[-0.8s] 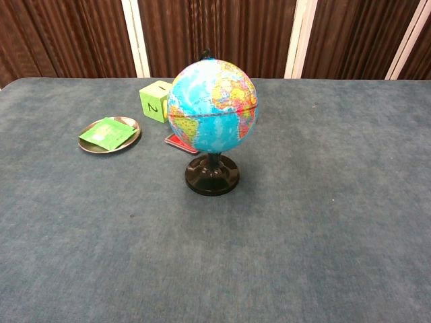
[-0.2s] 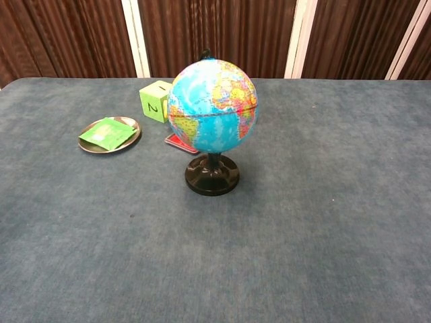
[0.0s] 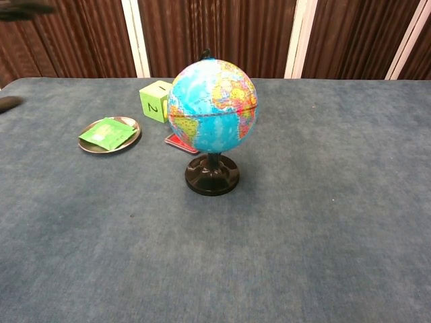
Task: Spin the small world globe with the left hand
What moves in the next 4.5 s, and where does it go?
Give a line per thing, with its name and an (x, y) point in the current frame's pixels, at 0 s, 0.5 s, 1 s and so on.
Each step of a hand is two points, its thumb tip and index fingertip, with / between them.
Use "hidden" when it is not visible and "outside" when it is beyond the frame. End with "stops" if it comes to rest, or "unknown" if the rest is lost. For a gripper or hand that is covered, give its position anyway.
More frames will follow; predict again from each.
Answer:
small world globe: (212, 118) (212, 118) (212, 118) (214, 119) (215, 119) (211, 116) (207, 113) (208, 111) (212, 116) (213, 118)
left robot hand: (23, 100)/(54, 10) (196, 88)/(236, 7) (240, 90)/(277, 19) (197, 98)/(235, 33) (187, 98)/(229, 27) (217, 96)/(256, 25) (223, 97)/(257, 35) (169, 98)/(204, 32) (135, 92)/(169, 20) outside

